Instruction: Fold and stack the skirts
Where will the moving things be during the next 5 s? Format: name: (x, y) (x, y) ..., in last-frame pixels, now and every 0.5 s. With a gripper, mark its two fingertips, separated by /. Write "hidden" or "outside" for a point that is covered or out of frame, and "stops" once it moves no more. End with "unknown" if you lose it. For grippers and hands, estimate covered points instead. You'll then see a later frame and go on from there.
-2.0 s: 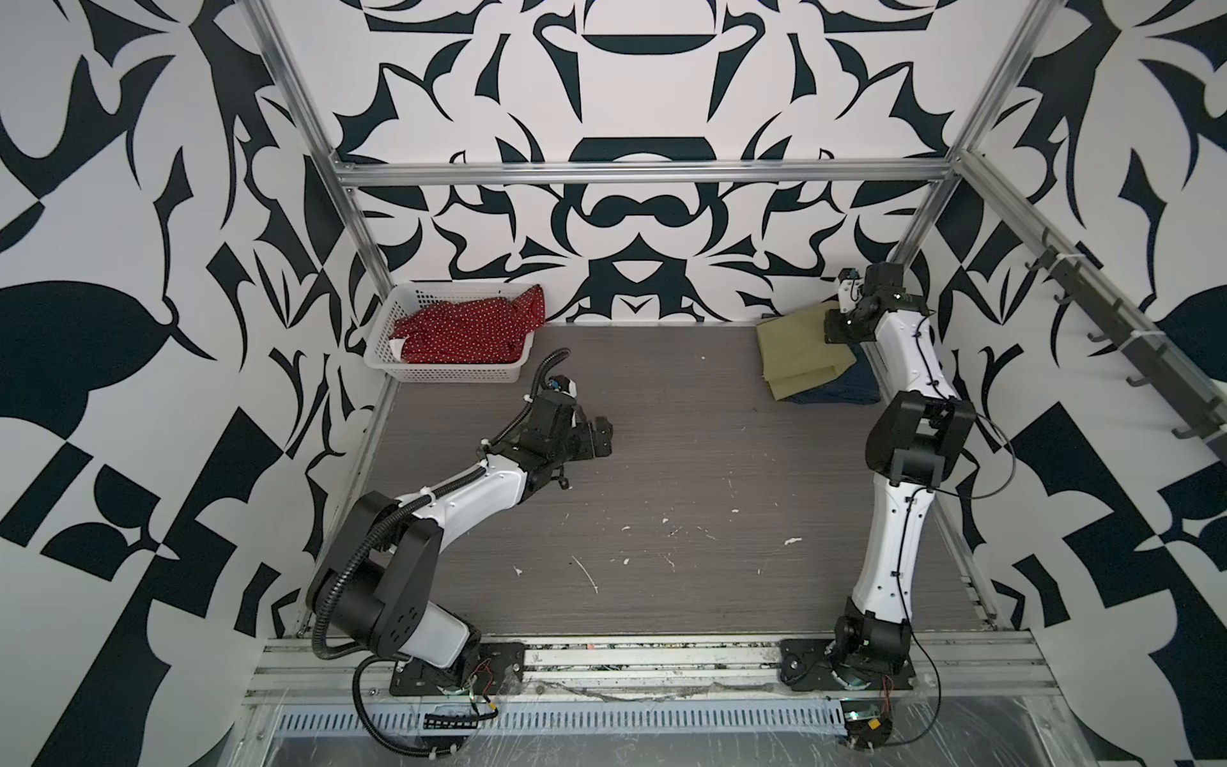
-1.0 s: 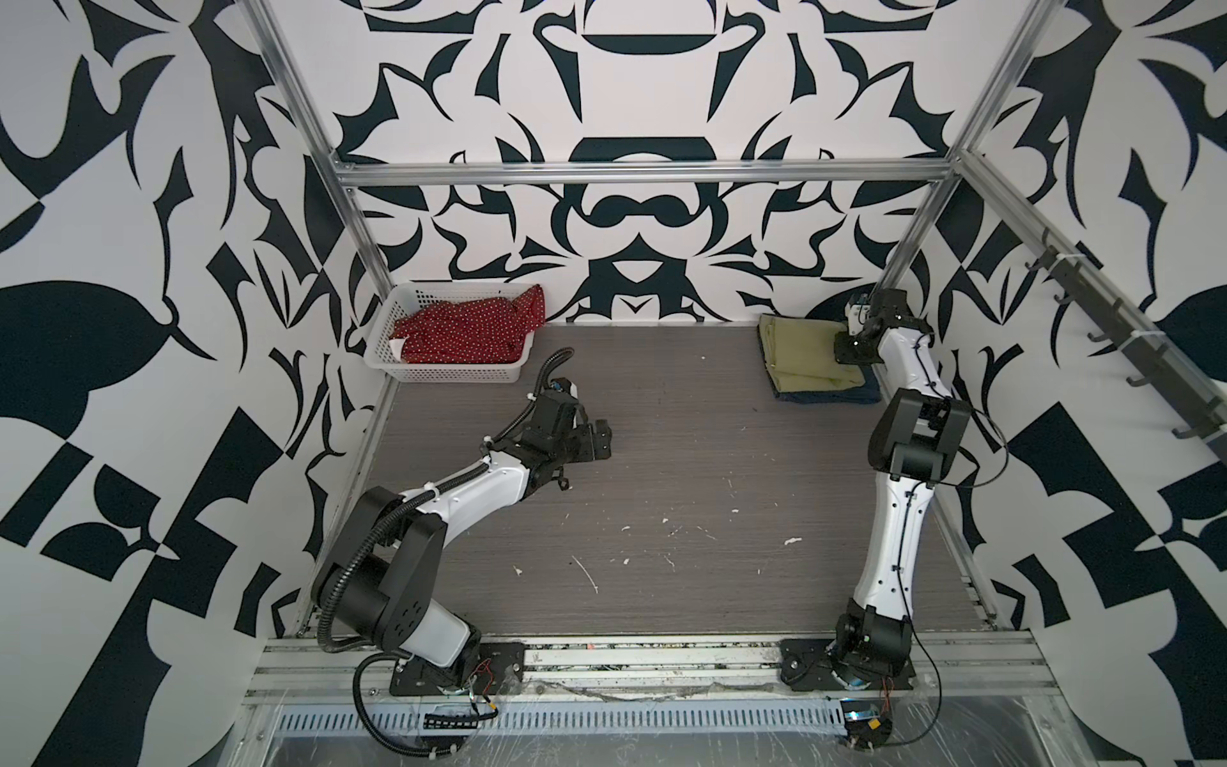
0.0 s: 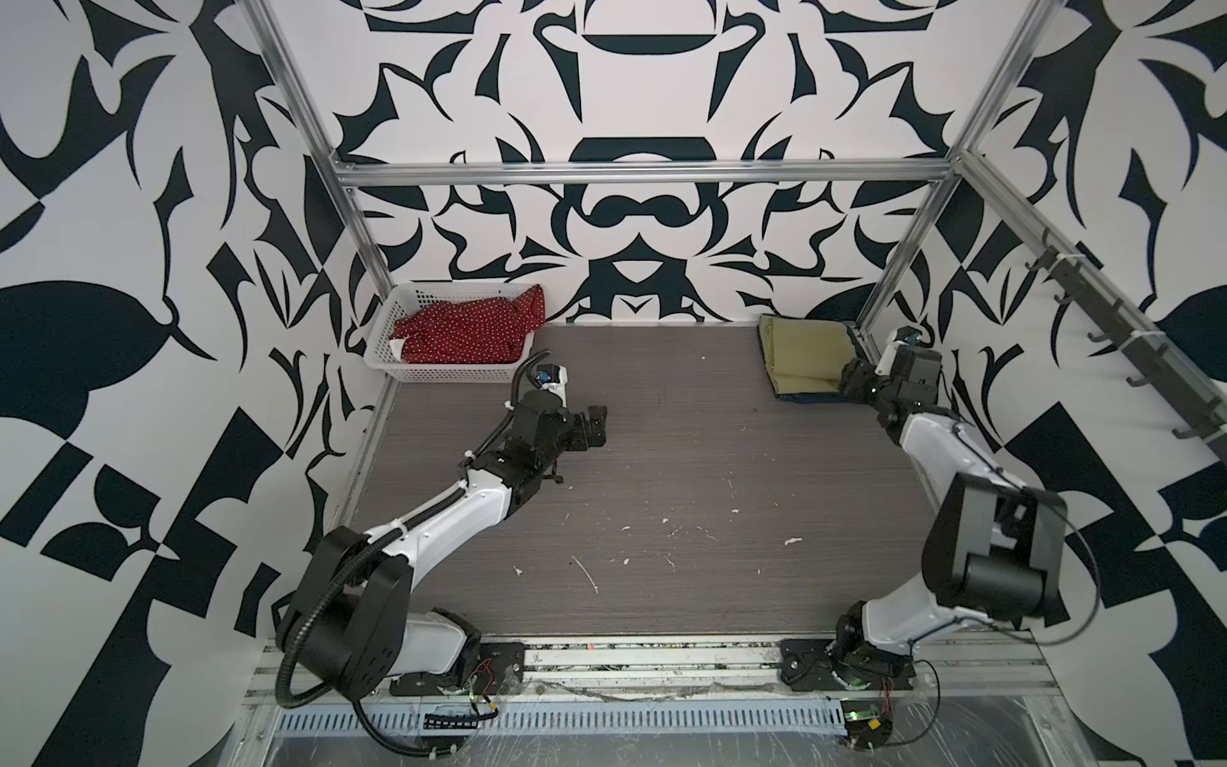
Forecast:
red polka-dot skirt: (468, 328) (468, 328) (468, 328) (468, 328) (468, 328) (466, 328) (466, 328) (469, 325) (487, 301) (516, 245) (613, 379)
left gripper: (606, 410)/(606, 441) (579, 357)/(581, 387) (508, 313)/(511, 342) (530, 300)/(532, 327) (546, 313)/(546, 337) (537, 314)/(537, 331) (535, 310)/(535, 322) (528, 298)/(528, 309) (515, 248)/(515, 261) (510, 174)/(512, 192) (599, 295)/(599, 310)
right gripper: (847, 366)/(842, 391) (704, 397)/(713, 428) (624, 424)/(643, 451) (631, 432)/(651, 457) (639, 435)/(660, 462) (640, 437)/(661, 464) (640, 437)/(661, 464) (642, 436)/(663, 463) (651, 430)/(674, 459) (666, 421)/(689, 455) (679, 410)/(700, 446)

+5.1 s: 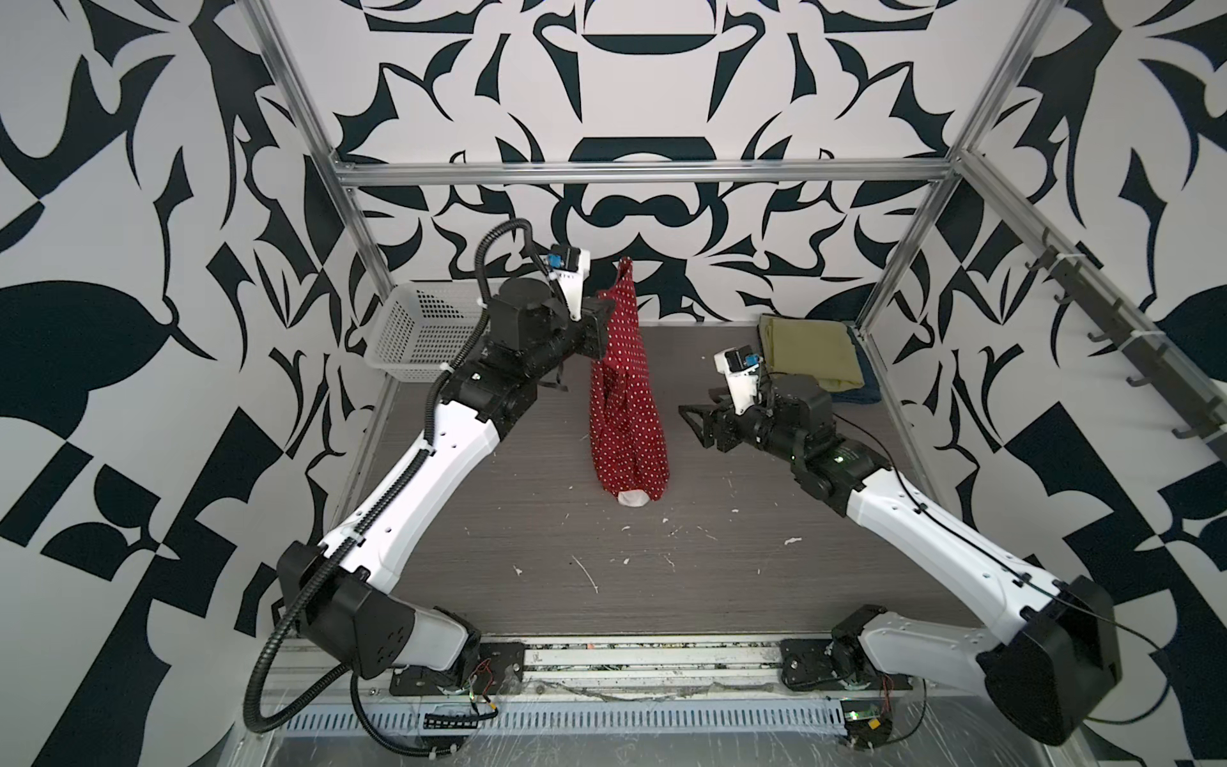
red polka-dot skirt: (627, 399) (641, 405) (652, 402) (654, 401) (654, 399) (658, 398) (663, 399) (661, 399) (665, 401) (670, 406) (679, 418)
left gripper: (612, 313)/(612, 328) (655, 298)/(653, 314) (627, 383)/(626, 406) (619, 464)/(618, 487) (632, 461)/(628, 481) (636, 447)/(635, 464) (654, 445)/(650, 465) (663, 453)/(657, 471) (645, 421)/(642, 433) (642, 372)/(638, 384) (655, 375)/(648, 390)
right gripper: (681, 408)/(702, 445) (677, 415)/(695, 446) (694, 444)/(706, 471) (692, 459)/(702, 483) (691, 449)/(699, 471) (705, 440)/(709, 457) (718, 430)/(720, 442) (714, 429)/(716, 439) (722, 399)/(724, 408) (731, 362)/(733, 369) (737, 375)/(738, 383)

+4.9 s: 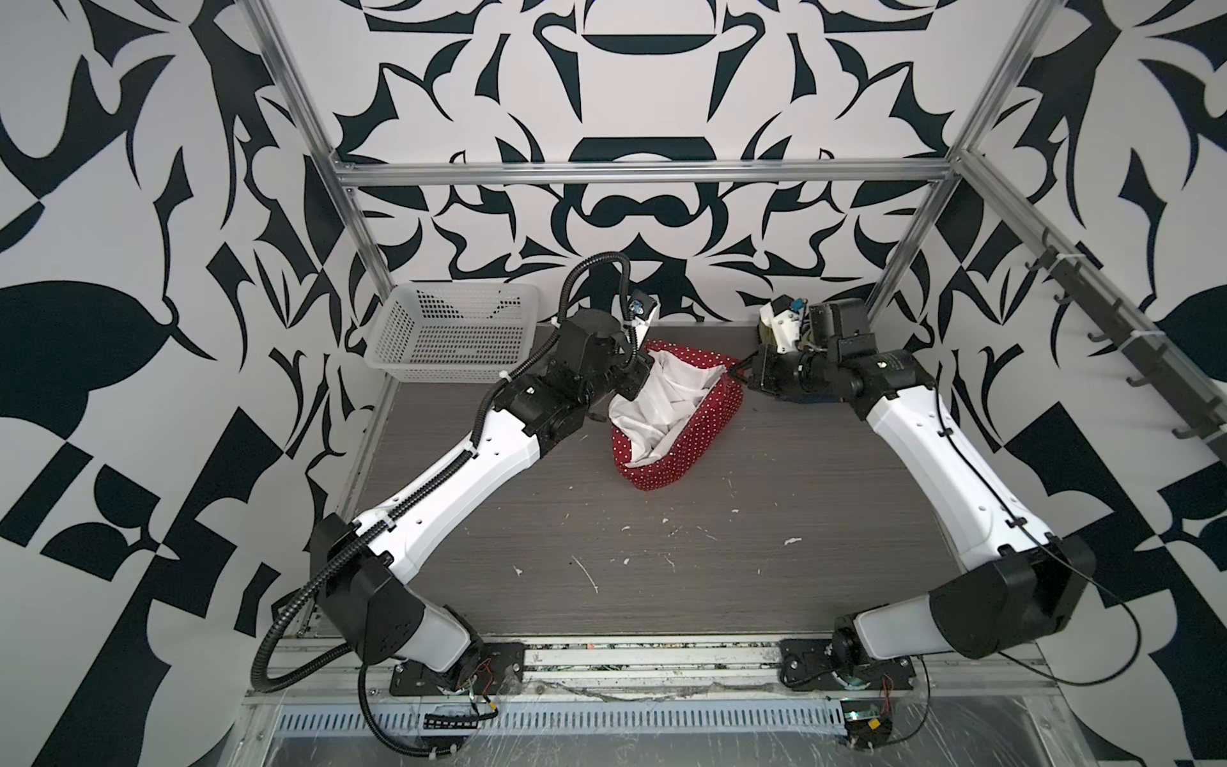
red polka-dot skirt: (675, 412) (696, 441) (698, 441) (699, 440) (697, 423) (700, 367) (696, 395) (656, 433) (598, 408) (580, 397) (581, 395)
left gripper: (650, 366)/(644, 380) (675, 412)/(665, 433) (660, 430)/(654, 454) (648, 449)/(644, 465) (635, 426)/(633, 437) (617, 348)/(615, 360) (586, 332)/(582, 345) (560, 366)/(558, 379) (545, 321)/(544, 335) (533, 301)/(531, 314) (543, 286)/(541, 299)
right gripper: (732, 366)/(734, 374) (754, 410)/(755, 418) (754, 410)/(755, 418) (755, 412)/(757, 420) (767, 396)/(769, 404) (801, 333)/(803, 341) (831, 325)/(831, 336) (780, 374)/(780, 386) (716, 356)/(717, 364) (693, 381)/(694, 388) (685, 402)/(685, 410)

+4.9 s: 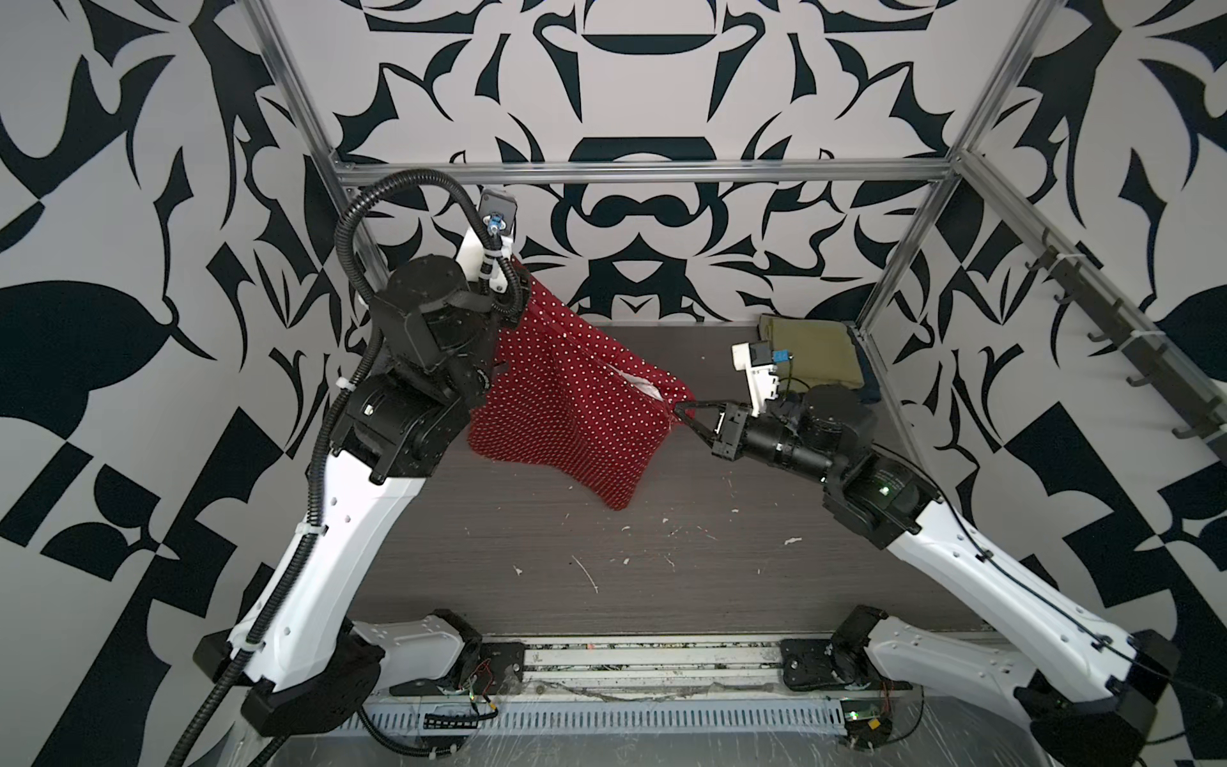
red polka-dot skirt: (567, 389) (637, 418) (629, 380) (617, 405) (618, 410) (619, 417) (619, 423) (619, 426) (618, 425) (625, 422) (647, 393)
left gripper: (523, 286)/(521, 299) (621, 288)/(619, 299) (607, 320)/(603, 332) (602, 332)/(599, 344) (605, 338)/(601, 349) (608, 350)/(604, 361) (612, 366)/(607, 378) (601, 397)/(596, 415) (570, 433)/(568, 461) (571, 433)/(569, 449) (550, 368)/(549, 381)
right gripper: (677, 403)/(677, 410) (719, 401)/(719, 408) (701, 449)/(701, 457) (686, 442)/(705, 475) (623, 430)/(642, 456) (626, 421)/(638, 447) (645, 423)/(651, 444) (675, 432)/(675, 447) (680, 429)/(682, 442) (687, 423)/(689, 435) (738, 358)/(738, 369)

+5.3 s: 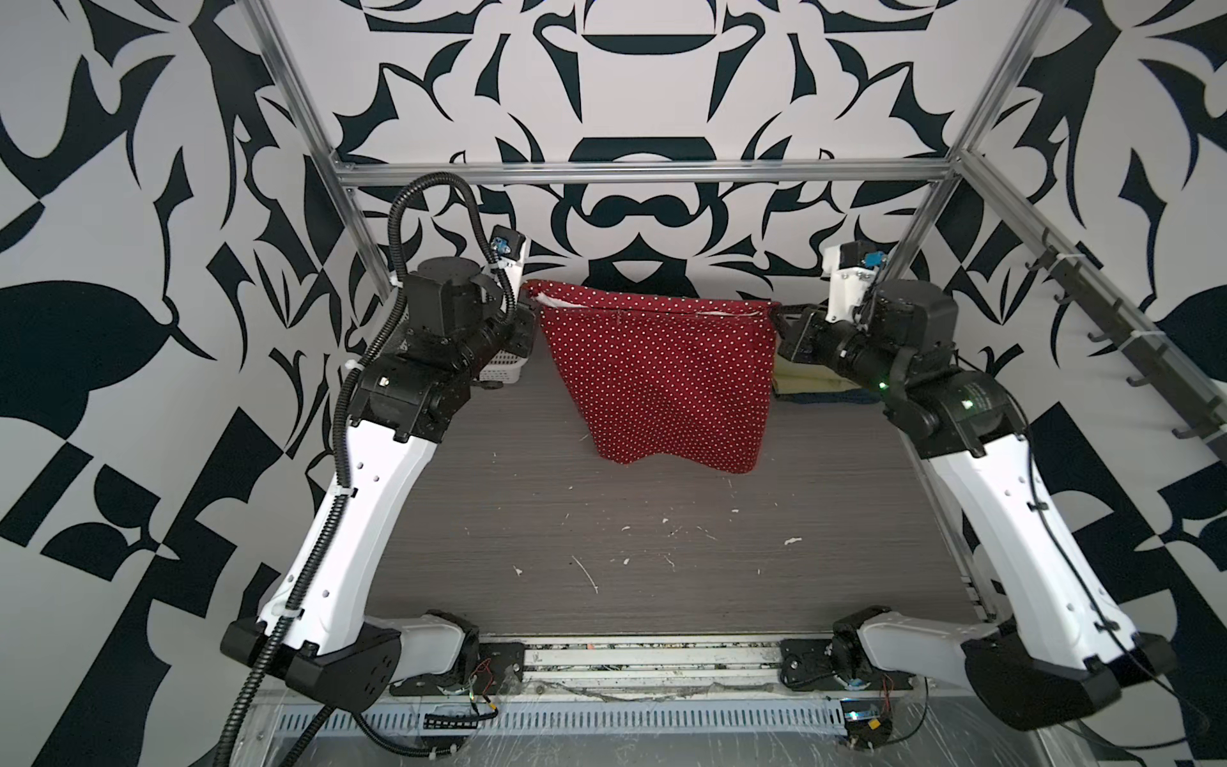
red polka-dot skirt: (661, 372) (617, 412) (568, 387) (518, 361) (569, 380) (663, 414) (669, 410) (676, 421) (660, 426) (644, 431) (644, 431)
left gripper: (535, 318)/(533, 332) (500, 368)/(498, 382) (488, 309)/(486, 324) (476, 250)/(474, 267) (552, 265)/(549, 279) (658, 309)/(654, 318) (646, 317)/(643, 328) (628, 349)/(627, 362) (597, 350)/(597, 370) (566, 351)/(567, 378) (568, 384)/(571, 403)
right gripper: (774, 311)/(774, 320) (750, 374)/(750, 382) (703, 376)/(703, 383) (657, 377)/(657, 385) (684, 405)/(685, 413) (749, 430)/(751, 438) (768, 410)/(770, 418) (776, 414)/(779, 423) (725, 424)/(731, 440) (675, 433)/(684, 456) (688, 451)/(699, 474)

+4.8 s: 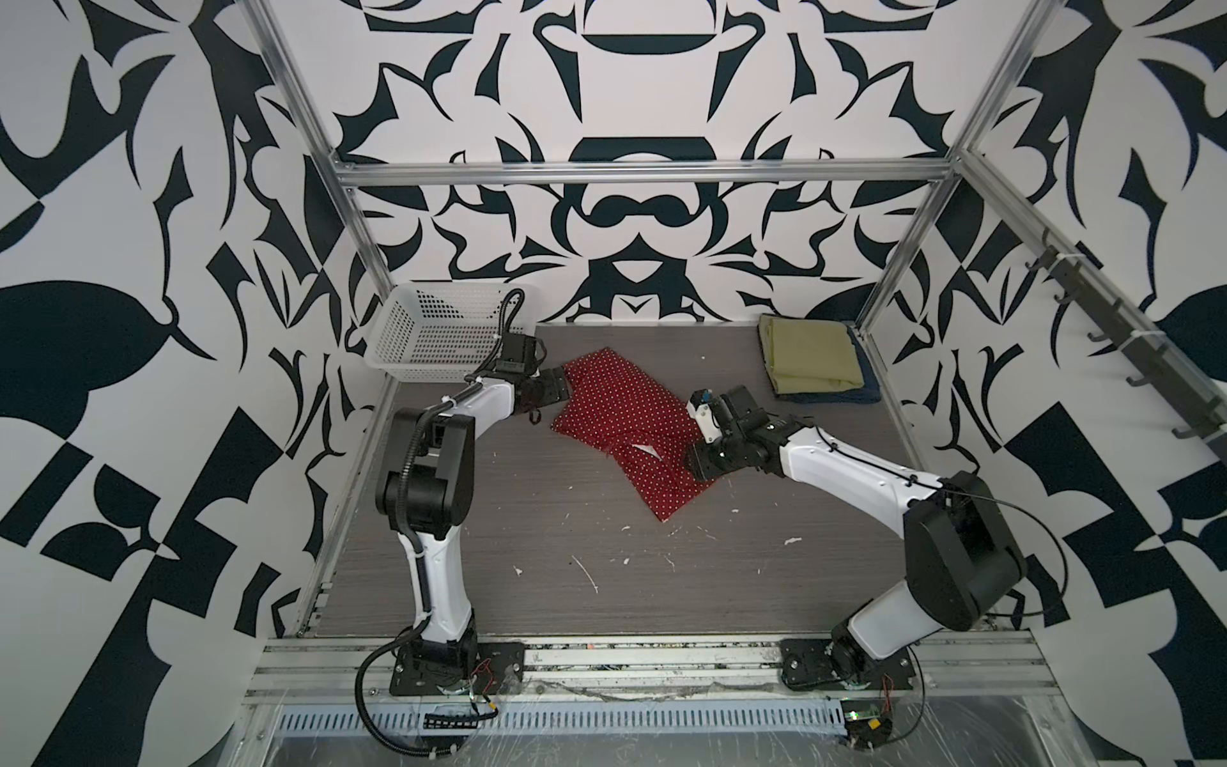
red polka-dot skirt: (644, 431) (644, 431) (633, 420) (615, 401) (613, 398) (613, 399) (613, 399) (632, 405) (655, 406) (679, 420) (681, 422)
left gripper: (566, 374)/(571, 397) (571, 399)/(571, 413) (587, 370)/(586, 382) (609, 306)/(611, 319) (640, 272)/(648, 295) (609, 339)/(613, 370) (597, 429)/(600, 454) (615, 439)/(616, 452) (603, 434)/(605, 448) (619, 420)/(619, 433) (617, 408)/(617, 424)
right gripper: (688, 456)/(700, 479) (688, 443)/(698, 466) (698, 431)/(707, 456) (714, 422)/(722, 450) (700, 421)/(712, 449) (659, 419)/(668, 443) (648, 412)/(653, 427) (712, 368)/(712, 380) (750, 374)/(752, 386) (763, 437)/(767, 449) (765, 435)/(769, 449)

